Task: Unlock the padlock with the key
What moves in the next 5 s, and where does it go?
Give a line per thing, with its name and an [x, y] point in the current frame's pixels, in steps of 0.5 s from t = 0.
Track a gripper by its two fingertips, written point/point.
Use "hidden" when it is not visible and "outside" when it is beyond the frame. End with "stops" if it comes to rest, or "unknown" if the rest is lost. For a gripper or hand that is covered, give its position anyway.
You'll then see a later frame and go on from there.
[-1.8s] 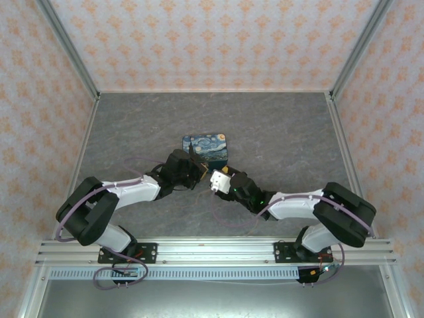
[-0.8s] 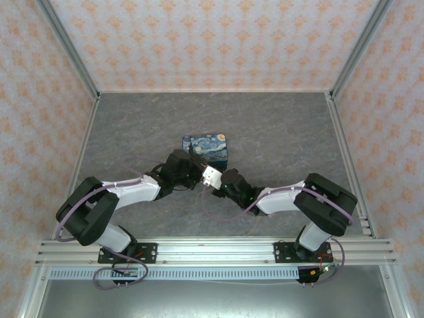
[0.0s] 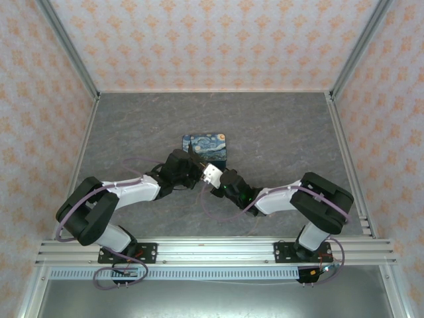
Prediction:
Starry Night tin box: [204, 150] [203, 149] [202, 149] [201, 150] [201, 150] [201, 150] [200, 149] [197, 151] stops
robot's left gripper: [205, 170]/[205, 170] [204, 169]/[204, 169] [203, 172]/[207, 165] [179, 170]/[187, 158] [167, 169]/[178, 155] [170, 153]/[183, 140] [175, 156]/[186, 147] [175, 163]/[186, 155] stops
robot's right gripper: [211, 173]/[211, 173] [210, 172]/[210, 172] [211, 173]/[211, 173] [208, 175]/[208, 175] [207, 176]/[208, 176] [208, 170]/[216, 172] [207, 159]/[216, 162] [213, 155]/[221, 158] [211, 164]/[218, 166] [203, 164]/[210, 165] [199, 164]/[205, 164]

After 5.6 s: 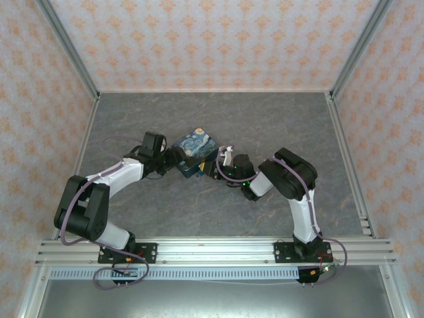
small blue padlock: [200, 172] [201, 172] [201, 171] [208, 166] [219, 165] [235, 172] [246, 195] stops
small metal key: [197, 176] [198, 176] [199, 176] [206, 171] [216, 170] [234, 177] [245, 201] stops
robot's left gripper: [172, 165]/[183, 157] [171, 166]/[183, 157] [171, 166]/[183, 157] [171, 166]/[183, 157] [165, 166]/[181, 156] [143, 156]/[163, 146] [136, 157]/[157, 147] [135, 158]/[156, 148] [119, 152]/[144, 143] [110, 153]/[136, 144] [114, 155]/[139, 148]
robot's right gripper: [201, 166]/[203, 166] [202, 167]/[203, 167] [204, 166]/[204, 166] [210, 161]/[210, 161] [221, 159]/[221, 159] [238, 166]/[239, 166] [249, 190]/[249, 190] [247, 190]/[253, 191] [264, 157]/[284, 159] [294, 158]/[319, 166] [295, 154]/[318, 162]

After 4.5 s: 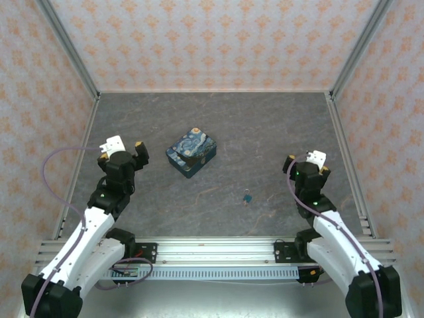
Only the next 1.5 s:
robot's left gripper: [111, 153]/[136, 144] [114, 155]/[139, 148] [120, 153]/[144, 148] [123, 150]/[147, 146]
robot's right gripper: [295, 158]/[319, 166] [295, 154]/[318, 162] [286, 149]/[307, 154] [286, 143]/[307, 148]

